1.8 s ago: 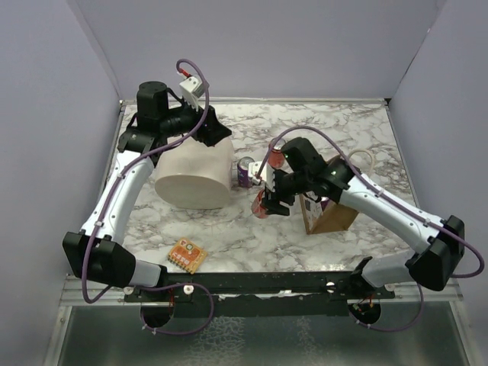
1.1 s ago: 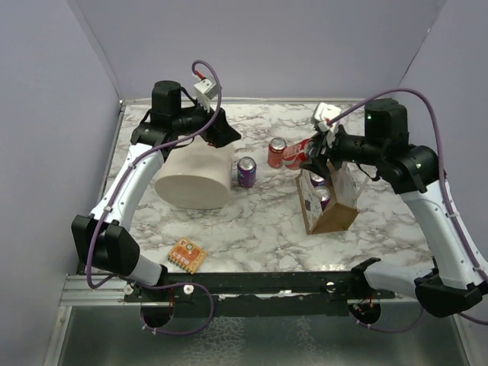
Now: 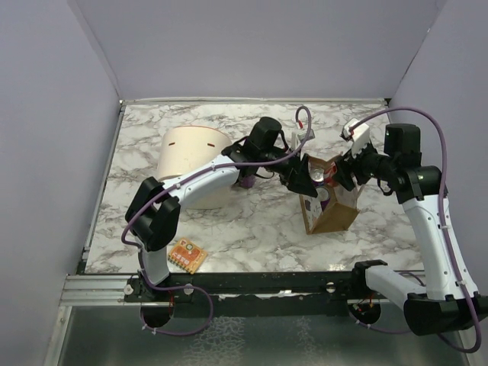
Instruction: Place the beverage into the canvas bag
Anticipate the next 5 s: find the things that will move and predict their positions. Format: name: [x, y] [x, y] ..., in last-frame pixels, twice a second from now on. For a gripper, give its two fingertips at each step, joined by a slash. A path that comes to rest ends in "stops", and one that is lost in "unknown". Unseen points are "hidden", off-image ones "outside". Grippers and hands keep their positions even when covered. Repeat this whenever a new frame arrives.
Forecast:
red cola can: [335, 173] [338, 176] [340, 179] [340, 181] [339, 182] [337, 184] [335, 187] [334, 190] stops
robot's left gripper: [311, 187]/[317, 194] [315, 185]/[318, 188] [308, 194]/[309, 194] [303, 195]/[304, 196] [301, 193]/[302, 194] stops
robot's right gripper: [334, 175]/[349, 160] [335, 176]/[351, 162] [335, 177]/[349, 165] [334, 179]/[347, 165] [333, 180]/[345, 167] [330, 186]/[341, 172] [328, 187]/[339, 174] [326, 192]/[338, 180] stops

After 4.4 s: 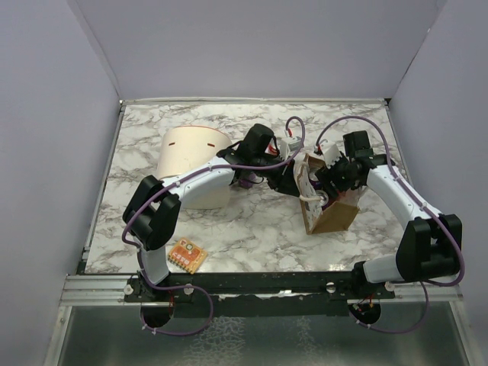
robot's left gripper: [299, 193]/[299, 194] [299, 193]/[299, 194] [299, 193]/[299, 194] [299, 193]/[299, 194] [298, 191]/[300, 193] [289, 174]/[294, 194] [239, 131]/[255, 151] [227, 128]/[245, 148] [229, 130]/[245, 150] stops
robot's right gripper: [327, 193]/[339, 181] [328, 192]/[340, 180] [328, 191]/[342, 177] [326, 185]/[343, 169] [325, 161]/[342, 144] [317, 146]/[335, 127] [289, 136]/[306, 114] [266, 146]/[282, 127] [267, 152]/[283, 135] [268, 155]/[282, 141] [271, 155]/[281, 143]

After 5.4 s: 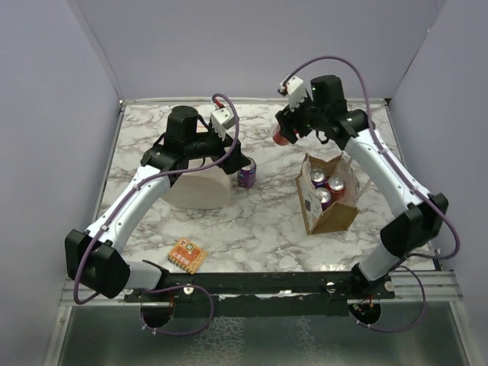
red cola can: [284, 132] [324, 143] [346, 185] [341, 192] [339, 196] [337, 203] [332, 207] hidden hidden hidden hidden
robot's left gripper: [237, 143]/[250, 161] [271, 159]/[279, 177] [301, 176]/[307, 190] [310, 181]/[316, 189] [313, 185]/[314, 185] [311, 187]/[311, 188] [310, 188]/[310, 188] [309, 189]/[309, 190] stops
robot's right gripper: [280, 132]/[294, 118] [321, 147]/[338, 131] [338, 180]/[355, 167] [335, 188]/[351, 175] [333, 192]/[348, 178] [334, 205]/[346, 190] [328, 213]/[339, 198] [325, 216]/[334, 201] [323, 218]/[330, 202] stops

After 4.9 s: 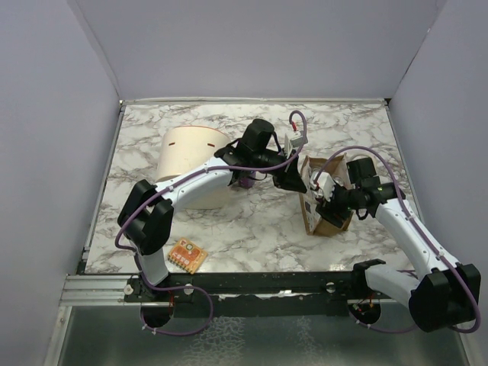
robot's left gripper: [307, 190]/[307, 190] [306, 188]/[307, 189] [306, 189]/[306, 189] [306, 188]/[306, 189] [306, 188]/[306, 189] [306, 188]/[306, 189] [306, 188]/[306, 189] [306, 188]/[306, 189] [294, 177]/[298, 196] [254, 143]/[266, 170] [251, 145]/[259, 170]
robot's right gripper: [322, 220]/[328, 204] [320, 220]/[325, 203] [320, 222]/[324, 205] [320, 222]/[324, 205] [320, 225]/[325, 203] [321, 222]/[327, 199] [323, 216]/[330, 193] [327, 196]/[339, 174] [330, 174]/[349, 154] [338, 165]/[361, 147] [341, 165]/[363, 146]

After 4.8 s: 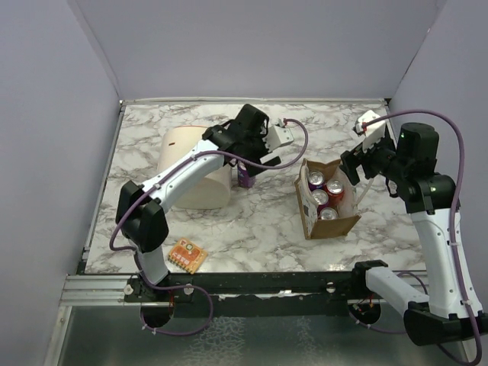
purple soda can: [246, 172] [246, 172] [246, 172] [246, 171] [252, 164] [271, 145] [322, 153] [341, 196] [344, 201] stops
robot's left gripper: [251, 144]/[261, 169] [244, 147]/[253, 170] [243, 155]/[251, 177] [246, 160]/[250, 174] [251, 155]/[256, 171] [262, 123]/[270, 142] [312, 135]/[317, 159] [337, 178]/[339, 200] [340, 184]/[343, 204] [344, 186]/[346, 206] [344, 187]/[346, 207]
robot's right gripper: [340, 165]/[363, 146] [340, 165]/[365, 146] [339, 168]/[364, 148] [338, 169]/[363, 149] [347, 168]/[375, 151] [361, 171]/[392, 161] [363, 173]/[381, 169] [367, 174]/[380, 171] [371, 176]/[383, 174] stops

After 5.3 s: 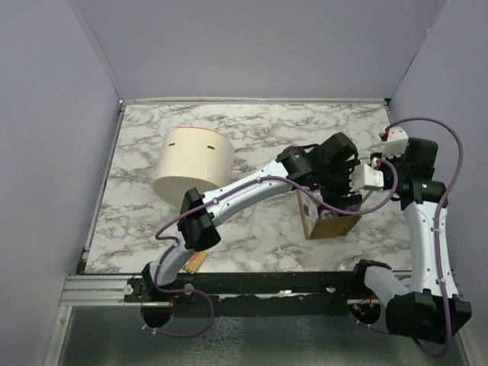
robot's left gripper: [344, 188]/[345, 208] [342, 189]/[343, 209] [346, 190]/[350, 209] [342, 194]/[348, 212] [344, 196]/[350, 214] [346, 198]/[351, 216] [344, 198]/[348, 217] [343, 199]/[346, 218] [345, 202]/[348, 221] [345, 203]/[347, 221] [346, 206]/[349, 226]
robot's right gripper: [371, 176]/[383, 174] [370, 176]/[382, 174] [365, 175]/[379, 171] [364, 176]/[373, 173] [363, 176]/[372, 174] [362, 176]/[369, 174] [364, 172]/[366, 172] [358, 173]/[359, 173] stops

